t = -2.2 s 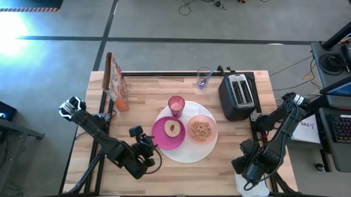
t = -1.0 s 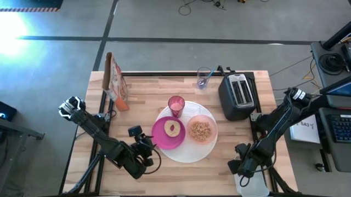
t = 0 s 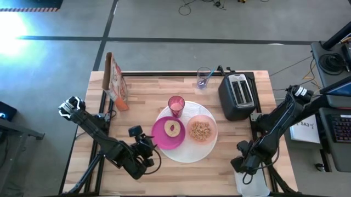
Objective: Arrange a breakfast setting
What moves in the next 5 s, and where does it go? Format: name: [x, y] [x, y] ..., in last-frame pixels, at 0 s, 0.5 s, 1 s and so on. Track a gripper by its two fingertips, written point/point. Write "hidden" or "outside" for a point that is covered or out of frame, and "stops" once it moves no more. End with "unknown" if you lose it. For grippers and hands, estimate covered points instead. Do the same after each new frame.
dark red apple: hidden hidden hidden [224, 160] [209, 160] [201, 169] [195, 165] [191, 164] [187, 163] [182, 160] [180, 159]
robot's left gripper: [155, 137]/[157, 144] [157, 139]/[159, 145] [160, 142]/[163, 149] [177, 160]/[177, 168] [189, 172]/[189, 181] [184, 164]/[184, 172] [176, 163]/[175, 171] [177, 171]/[174, 181] [178, 158]/[178, 172] [179, 153]/[180, 166] [179, 151]/[181, 165]
robot's right gripper: [243, 167]/[247, 166] [246, 168]/[250, 166] [243, 167]/[245, 165] [227, 157]/[227, 153] [213, 163]/[213, 158] [205, 172]/[205, 166] [197, 168]/[198, 162] [196, 167]/[197, 162] [191, 168]/[192, 162] [184, 162]/[185, 157] [182, 159]/[183, 154]

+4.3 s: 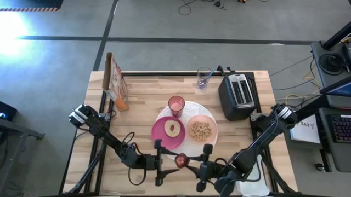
dark red apple: [182, 160] [181, 159] [180, 158] [180, 155] [185, 142] [190, 129] [196, 116] [199, 108] hidden hidden hidden
robot's left gripper: [179, 156]/[179, 170] [179, 151]/[180, 165] [179, 151]/[181, 164] [180, 152]/[181, 162] [181, 147]/[183, 157] [188, 125]/[191, 133] [194, 105]/[199, 112] [199, 102]/[205, 108] [198, 100]/[201, 107] [197, 102]/[199, 109] [195, 104]/[197, 111]
robot's right gripper: [186, 163]/[187, 158] [183, 160]/[184, 155] [182, 159]/[183, 154] [181, 160]/[183, 152] [188, 163]/[190, 151] [198, 159]/[200, 149] [208, 160]/[211, 150] stops

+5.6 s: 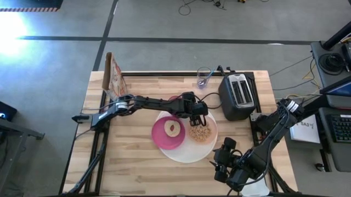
robot's left gripper: [195, 103]/[197, 112] [196, 105]/[197, 113] [201, 95]/[202, 104] [182, 80]/[185, 89] [147, 91]/[153, 99] [149, 99]/[154, 107] [150, 99]/[155, 107] [145, 90]/[153, 96] [139, 86]/[147, 92] [134, 84]/[142, 91] [133, 84]/[141, 91]
robot's right gripper: [210, 161]/[213, 152] [210, 161]/[213, 152] [210, 162]/[212, 153] [205, 140]/[209, 132] [197, 122]/[201, 115] [186, 114]/[189, 107] [193, 93]/[197, 87] [203, 82]/[209, 77] [208, 72]/[214, 72] stops

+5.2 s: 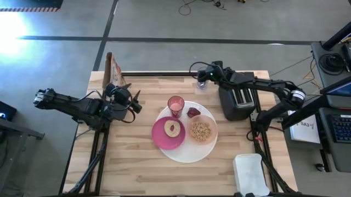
spoon with teal handle: [207, 77] [207, 77] [207, 77] [207, 77] [206, 77] [207, 74] [207, 71] [208, 67] [201, 69] [190, 82] [185, 93]
robot's left gripper: [132, 84]/[140, 90] [132, 84]/[140, 90] [132, 84]/[140, 90] [131, 84]/[140, 90] [132, 85]/[140, 91] [132, 85]/[140, 91] [132, 85]/[140, 91] [135, 86]/[142, 93] [148, 92]/[154, 100] [170, 113]/[171, 123] [173, 103]/[176, 113]
robot's right gripper: [206, 70]/[211, 69] [208, 71]/[212, 71] [210, 71]/[212, 71] [209, 73]/[209, 73] [208, 73]/[209, 73] [209, 73]/[209, 73] [211, 66]/[211, 66] [212, 61]/[212, 61] [206, 62]/[206, 62] [195, 76]/[195, 76] [191, 88]/[191, 88]

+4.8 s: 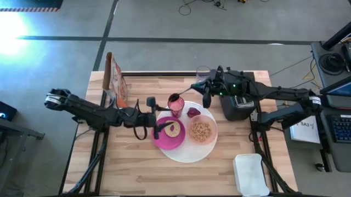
spoon with teal handle: [186, 90] [187, 92] [193, 88] [184, 93] [183, 94] [183, 94] [182, 99] [181, 105] [179, 112] [180, 124] [185, 130]
robot's left gripper: [173, 111]/[174, 122] [175, 98]/[179, 108] [175, 96]/[180, 105] [176, 89]/[181, 96] [176, 87]/[179, 91] [180, 91]/[180, 92] [179, 91]/[179, 91] [174, 94]/[174, 94] [172, 108]/[172, 108] [172, 120]/[172, 120] [176, 128]/[176, 128]
robot's right gripper: [192, 85]/[192, 85] [190, 89]/[190, 89] [197, 86]/[197, 86] [191, 91]/[191, 91] [190, 92]/[190, 92] [190, 92]/[190, 92] [190, 96]/[191, 94] [197, 100]/[201, 95] [200, 109]/[202, 104] [196, 119]/[200, 113] [193, 120]/[197, 114]

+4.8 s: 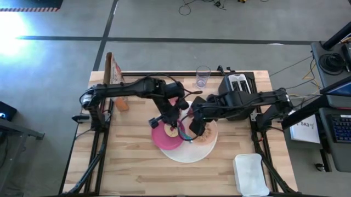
spoon with teal handle: [183, 132] [189, 127] [196, 125] [199, 123] [201, 123] [203, 122] hidden hidden hidden hidden hidden
robot's left gripper: [176, 128]/[176, 128] [182, 126]/[182, 126] [192, 121]/[192, 121] [195, 115]/[195, 115] [195, 115]/[195, 115] [198, 114]/[198, 114] [199, 111]/[198, 112] [200, 108]/[197, 112] [199, 101]/[197, 105] [197, 93]/[195, 97] [190, 85]/[188, 89]
robot's right gripper: [193, 120]/[197, 114] [192, 120]/[196, 113] [192, 121]/[196, 115] [196, 122]/[200, 116] [200, 124]/[205, 118] [202, 122]/[203, 120] [203, 120]/[203, 120] [204, 118]/[204, 118] [205, 112]/[205, 112] [206, 103]/[206, 103] [213, 94]/[213, 94]

